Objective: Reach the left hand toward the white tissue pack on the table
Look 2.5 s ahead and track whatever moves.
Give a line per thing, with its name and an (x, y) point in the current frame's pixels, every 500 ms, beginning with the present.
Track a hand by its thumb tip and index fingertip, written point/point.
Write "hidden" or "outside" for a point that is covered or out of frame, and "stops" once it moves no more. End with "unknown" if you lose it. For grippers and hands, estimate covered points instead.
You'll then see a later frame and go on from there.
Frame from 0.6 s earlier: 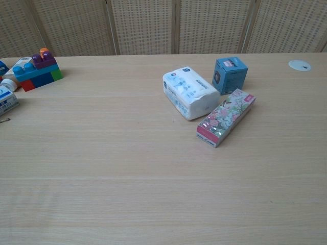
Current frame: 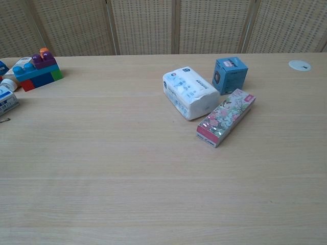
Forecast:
white tissue pack: (190, 93) (190, 93) (190, 93) (190, 93) (186, 89) (180, 82)
left robot hand: outside (54, 93)/(101, 38) (127, 105)/(166, 65) (162, 108)/(196, 72) (172, 100)/(196, 72) (172, 86)/(186, 68)

